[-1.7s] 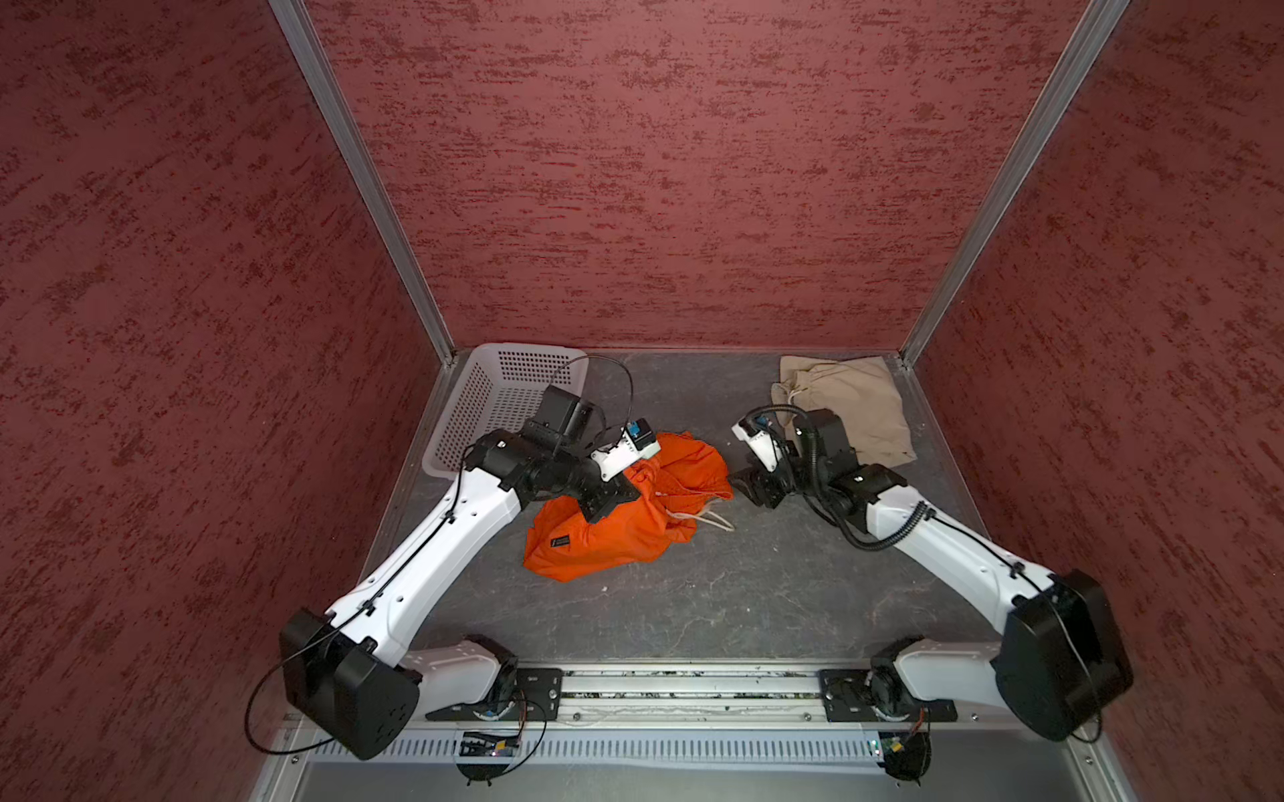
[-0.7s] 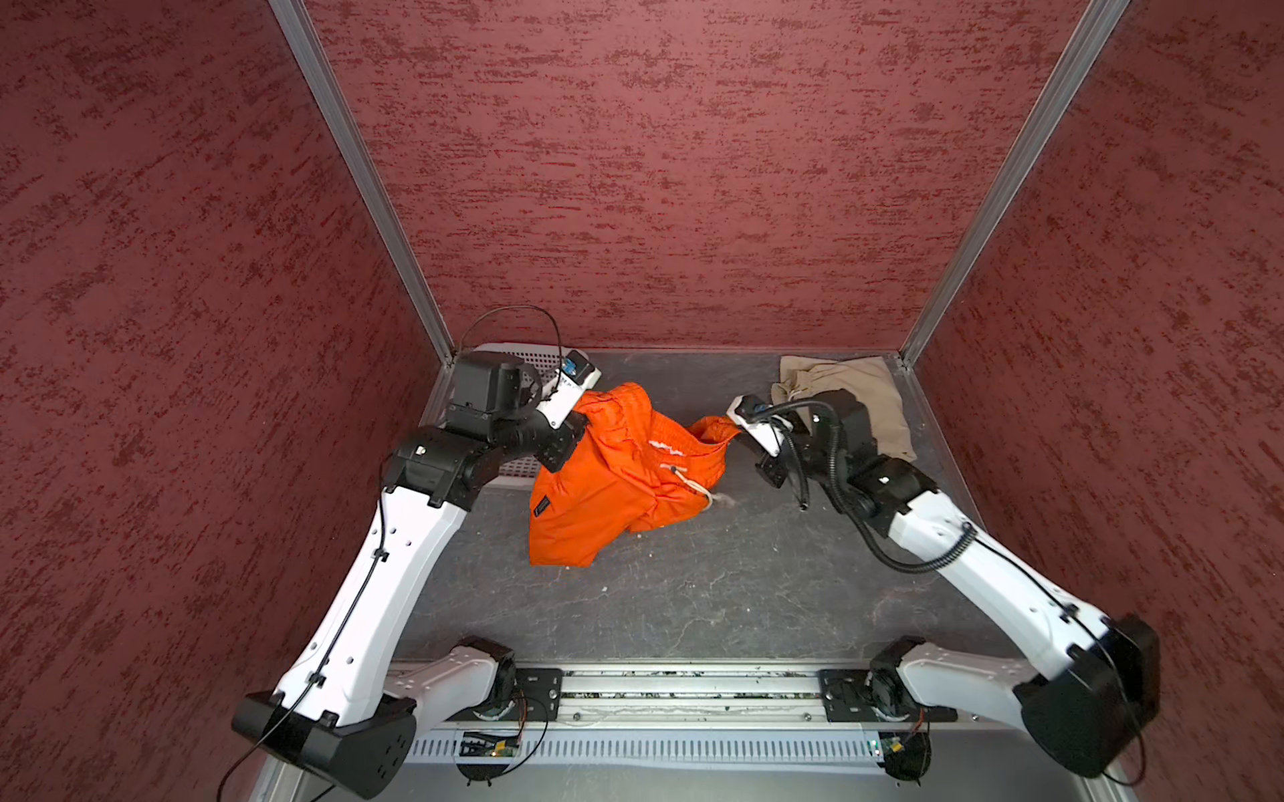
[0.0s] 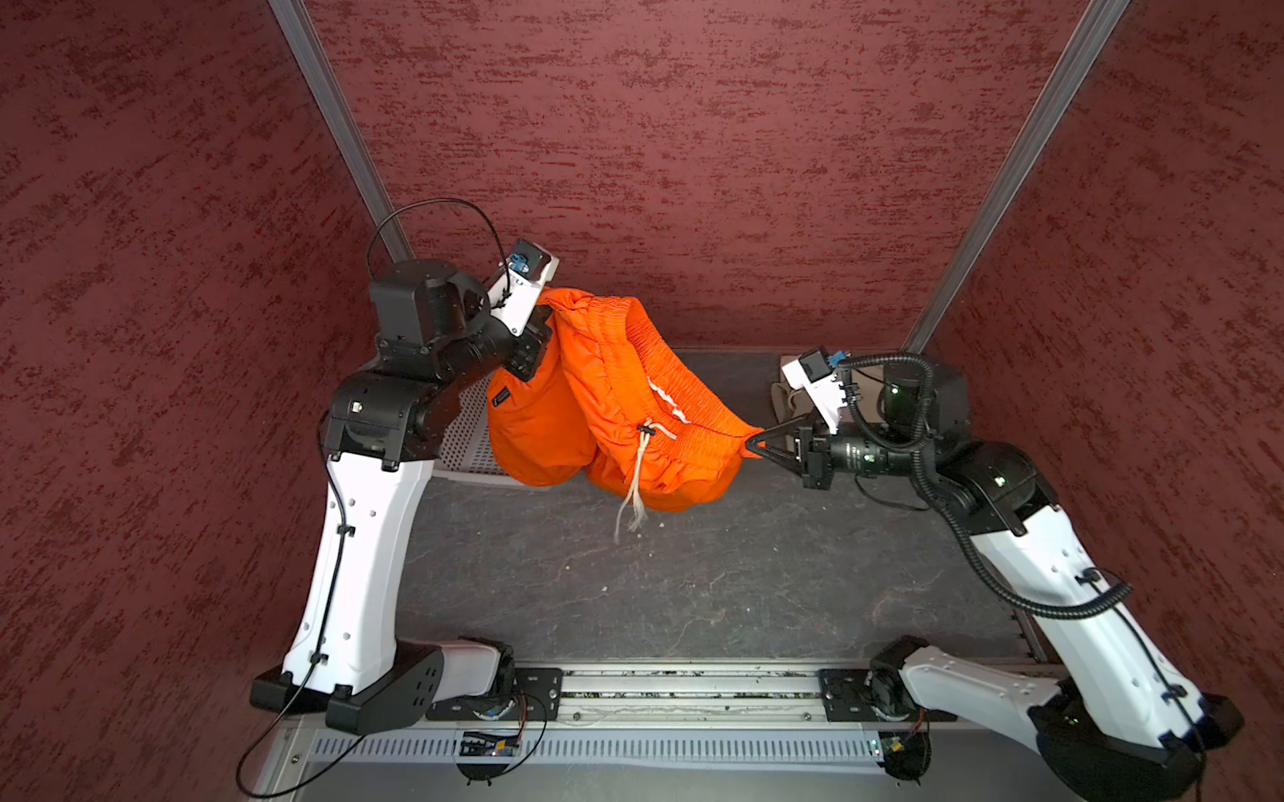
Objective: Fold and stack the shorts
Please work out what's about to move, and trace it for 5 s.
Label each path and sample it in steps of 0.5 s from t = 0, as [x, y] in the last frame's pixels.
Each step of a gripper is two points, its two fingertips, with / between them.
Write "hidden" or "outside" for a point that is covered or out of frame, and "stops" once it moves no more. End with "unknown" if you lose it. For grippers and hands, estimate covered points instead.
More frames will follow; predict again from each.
orange shorts: [614, 403] [620, 416] [617, 434] [675, 483] [682, 493] [678, 493] [675, 493] [672, 493] [672, 494] [668, 494] [654, 484]
white plastic basket: [502, 413] [502, 410] [502, 409] [502, 409] [500, 409] [487, 411] [474, 413] stops
robot's left gripper: [548, 306]/[550, 308] [518, 301]/[522, 303] [559, 294]/[564, 298] [690, 365]/[701, 376] [620, 387]/[645, 393] [570, 404]/[597, 405] [595, 409]/[624, 414] [596, 481]/[624, 483] [596, 504]/[625, 503] [599, 508]/[626, 505] [605, 433]/[634, 437]
robot's right gripper: [746, 443]/[746, 443] [783, 445]/[783, 444] [770, 459]/[770, 458] [786, 507]/[787, 508] [790, 524]/[790, 524] [773, 542]/[774, 542] [782, 508]/[810, 515] [758, 526]/[781, 525] [759, 542]/[784, 542] [767, 555]/[769, 556] [731, 442]/[732, 442]

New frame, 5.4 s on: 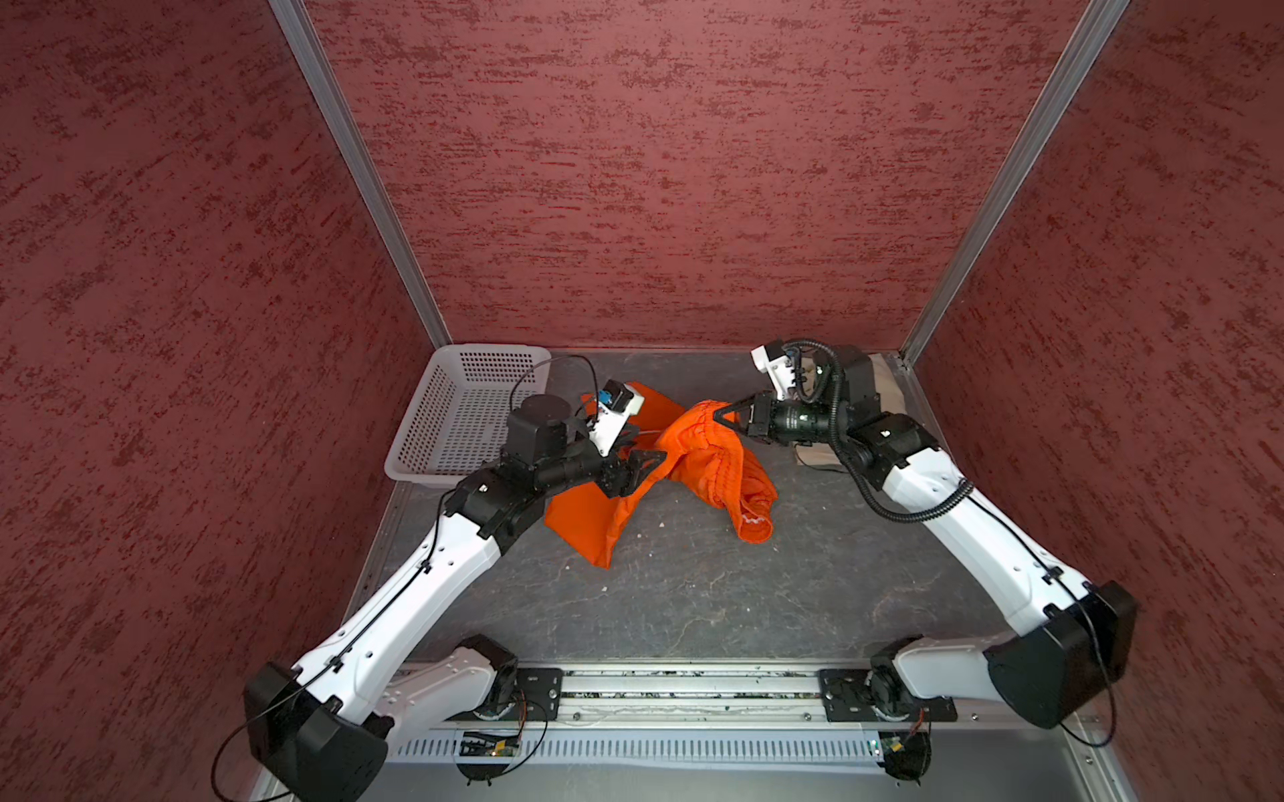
orange shorts: [662, 471] [665, 473] [668, 476] [665, 478] [662, 480] [660, 481] [658, 481] [663, 479] [674, 474] [702, 446] [720, 431]
robot's left gripper: [640, 431]/[665, 456] [662, 463]/[683, 494] [666, 466]/[681, 488] [666, 501]/[667, 504] [664, 519]/[665, 522] [662, 519]/[663, 522] [662, 517]/[663, 520] [653, 502]/[658, 510] [654, 500]/[666, 516] [665, 484]/[680, 500] [659, 478]/[675, 492]
robot's right gripper: [713, 417]/[713, 417] [711, 440]/[711, 440] [714, 439]/[714, 440] [716, 454]/[723, 458] [729, 496]/[741, 475] [693, 548]/[705, 515] [686, 546]/[700, 515] [706, 521]/[707, 519] [733, 463]/[734, 460] [755, 385]/[757, 382] [781, 332]/[784, 329]

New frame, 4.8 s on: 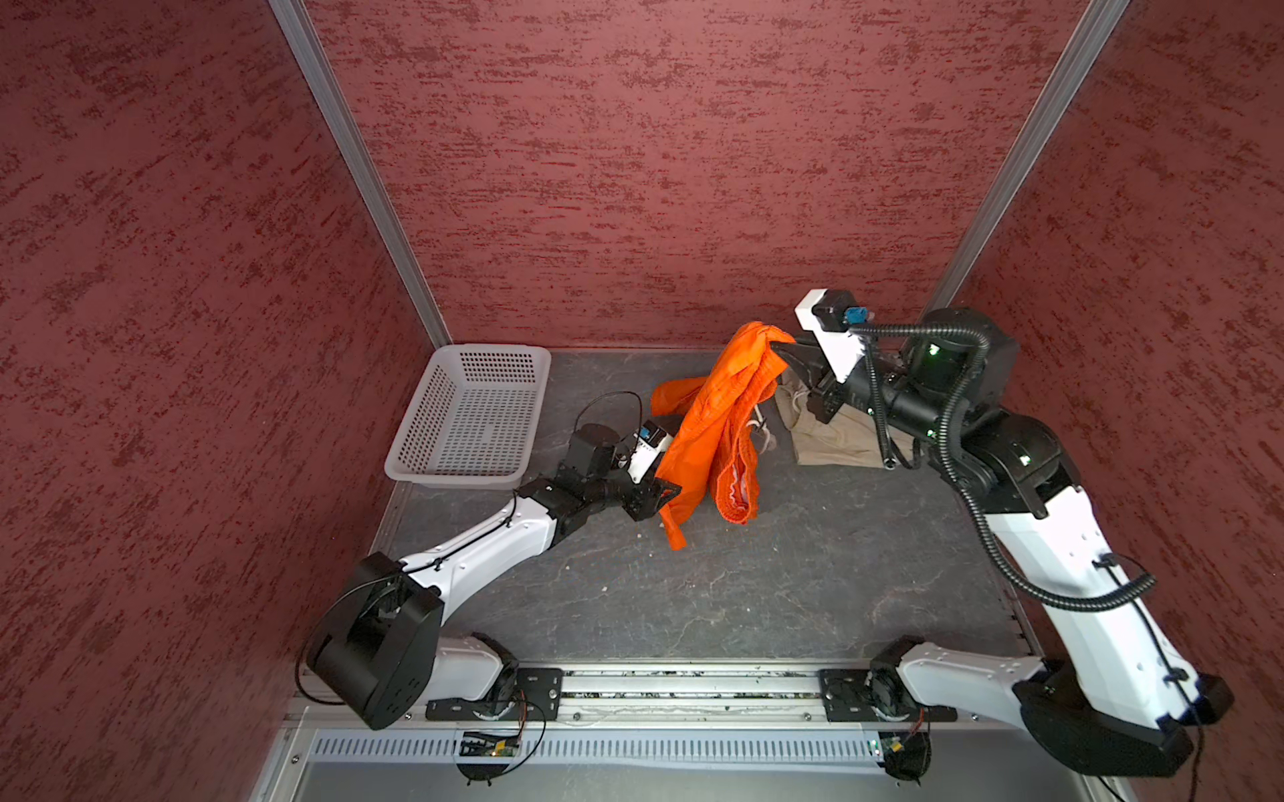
orange shorts: [718, 429] [722, 433] [731, 428] [729, 422] [691, 423] [675, 431] [668, 335] [696, 410] [705, 479] [706, 499] [706, 510]
robot's left gripper: [664, 476]/[680, 491] [655, 488]/[664, 495] [665, 497]/[666, 498] [585, 435]/[585, 435] [480, 368]/[481, 369] [483, 318]/[484, 318] [511, 237]/[512, 238] [542, 403]/[542, 404] [550, 518]/[551, 519] [546, 511]/[546, 512] [543, 555]/[543, 556]
robot's right gripper: [773, 344]/[775, 341] [787, 334]/[790, 332] [799, 327]/[801, 324] [817, 362]/[819, 360] [867, 376]/[869, 373] [852, 348]/[854, 346] [797, 267]/[799, 265] [800, 418]/[802, 415] [792, 552]/[793, 549] [805, 578]/[806, 575] [803, 586]/[802, 583]

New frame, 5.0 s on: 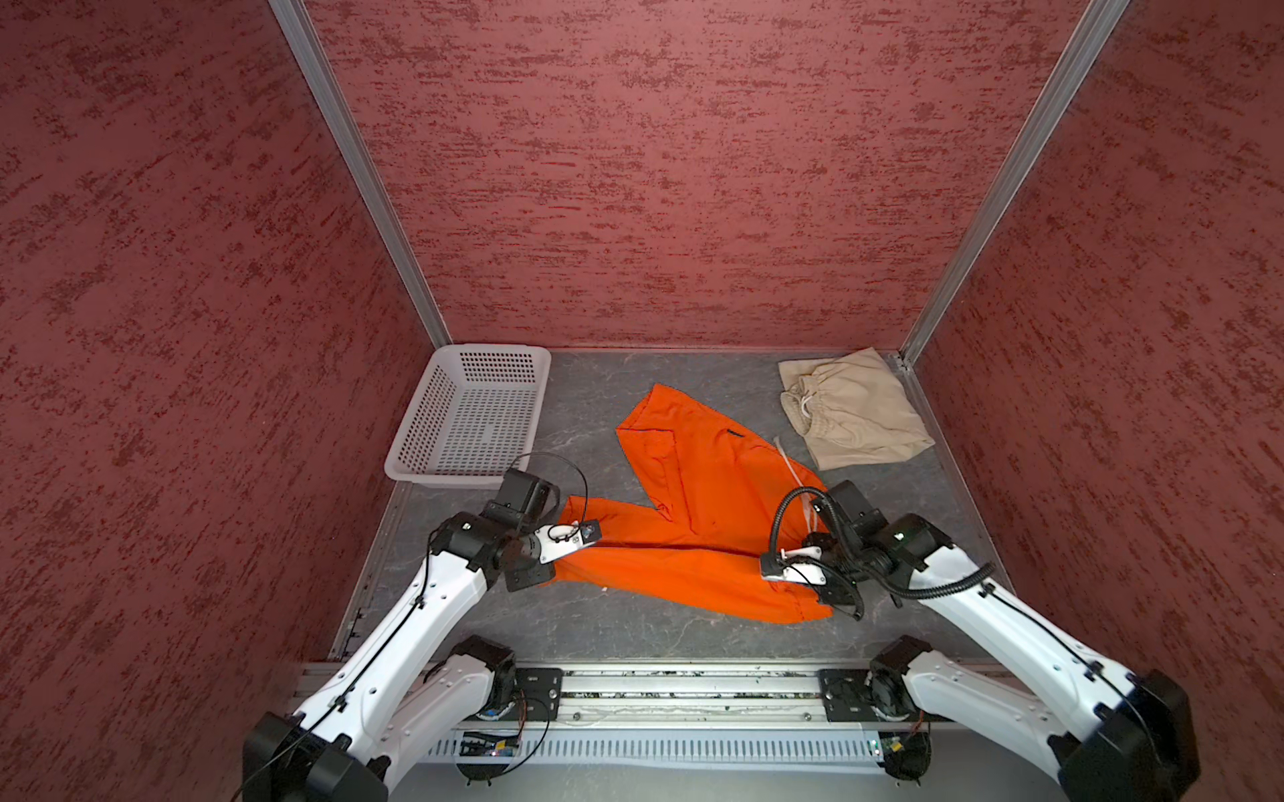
orange shorts: [706, 511] [703, 484] [705, 452] [710, 501] [700, 521] stops
robot's left gripper: [543, 554]/[543, 555] [547, 500]/[547, 501] [562, 518]/[562, 519] [550, 571]/[548, 605] [588, 497]/[605, 527] [612, 514]/[635, 516] [596, 515]/[620, 510] [583, 470]/[604, 461] [623, 421]/[642, 414] [652, 407]/[677, 409] [644, 410]/[668, 413]
robot's right gripper: [801, 582]/[800, 579] [761, 465]/[761, 463] [800, 490]/[800, 487] [821, 606]/[814, 579] [793, 570]/[791, 541] [781, 598]/[777, 573] [806, 587]/[803, 559] [710, 482]/[726, 462] [678, 452]/[699, 448] [682, 469]/[701, 469] [682, 472]/[701, 472]

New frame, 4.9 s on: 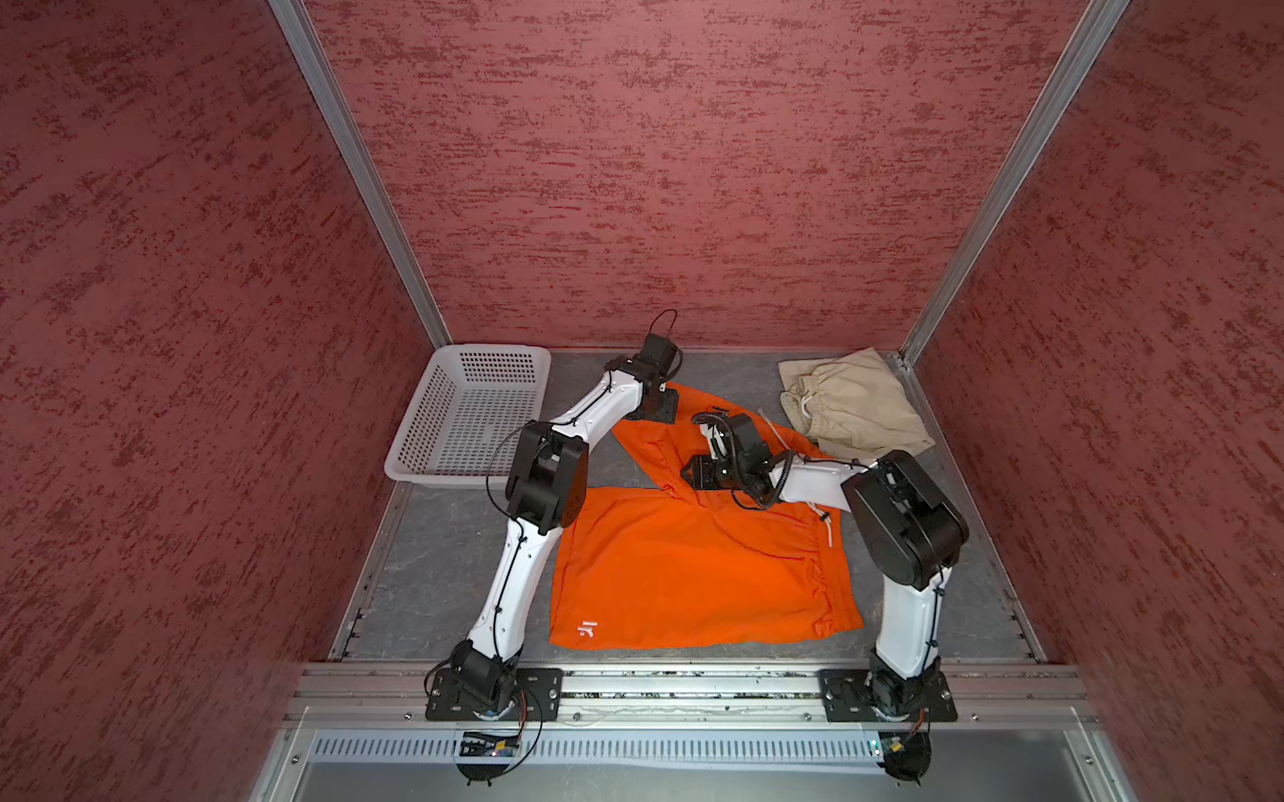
robot's left gripper: [645, 410]/[670, 414] [651, 412]/[668, 414] [661, 418]/[662, 418] [632, 397]/[633, 397] [597, 431]/[613, 432] [632, 417]/[645, 418] [628, 450]/[641, 450] [613, 444]/[623, 443] [601, 464]/[609, 462] [600, 449]/[611, 446] [609, 427]/[619, 425]
robot's right gripper: [683, 472]/[702, 473] [683, 471]/[702, 472] [690, 462]/[709, 467] [698, 456]/[716, 464] [698, 455]/[717, 463] [710, 437]/[727, 442] [685, 426]/[701, 430] [665, 413]/[678, 417] [662, 402]/[676, 407] stops

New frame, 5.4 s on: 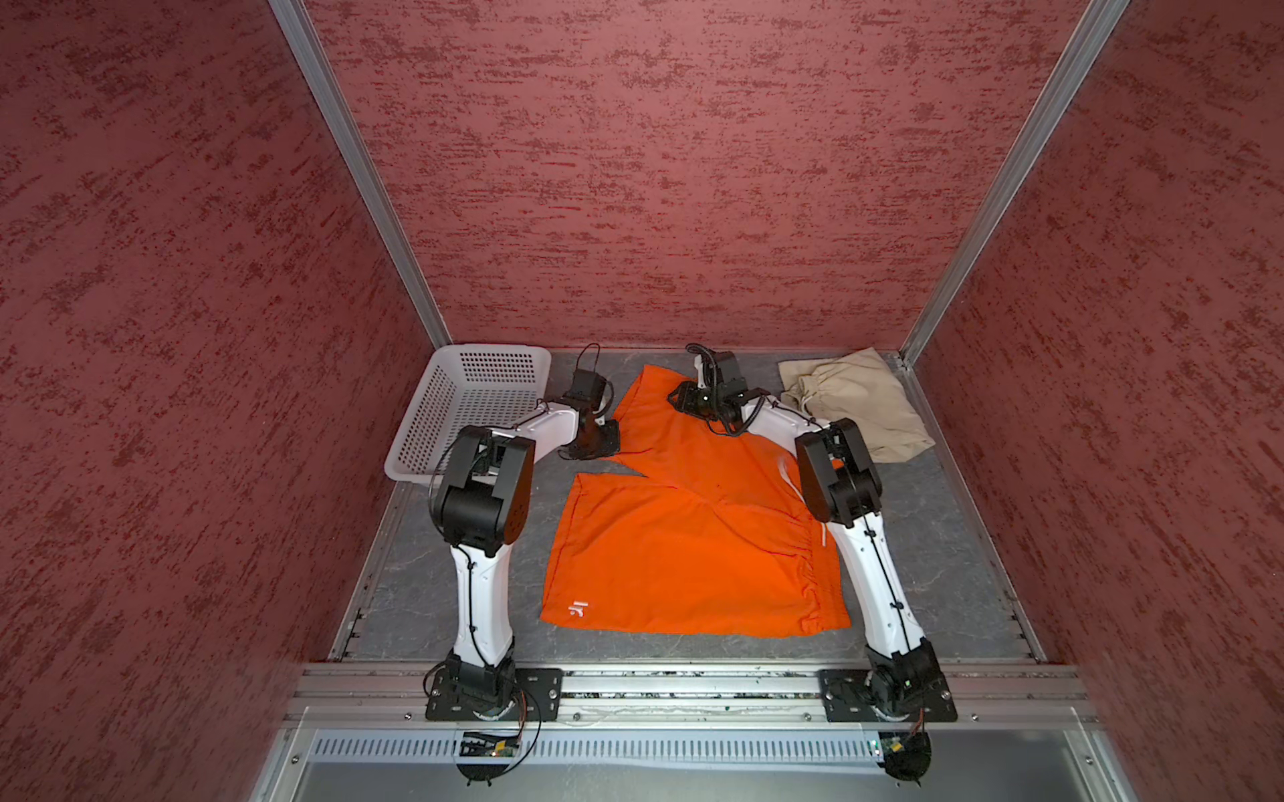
orange shorts: [698, 517] [696, 517] [694, 515] [694, 515] [694, 515] [694, 515] [694, 515] [676, 503] stops
robot's left gripper: [606, 451]/[612, 450] [590, 460]/[604, 458] [630, 407]/[640, 406] [634, 430]/[641, 428] [618, 420]/[625, 417] [619, 414]/[627, 411] [616, 450]/[620, 448] [591, 444]/[595, 442] [592, 415]/[607, 408] [604, 496]/[622, 489] [620, 505]/[638, 497]
robot's right gripper: [673, 396]/[688, 401] [678, 391]/[692, 397] [694, 393]/[709, 397] [688, 479]/[702, 482] [696, 495]/[710, 498] [701, 446]/[715, 451] [721, 441]/[735, 447] [694, 424]/[708, 429] [722, 414]/[738, 420] [795, 501]/[811, 514] [811, 564]/[829, 587]

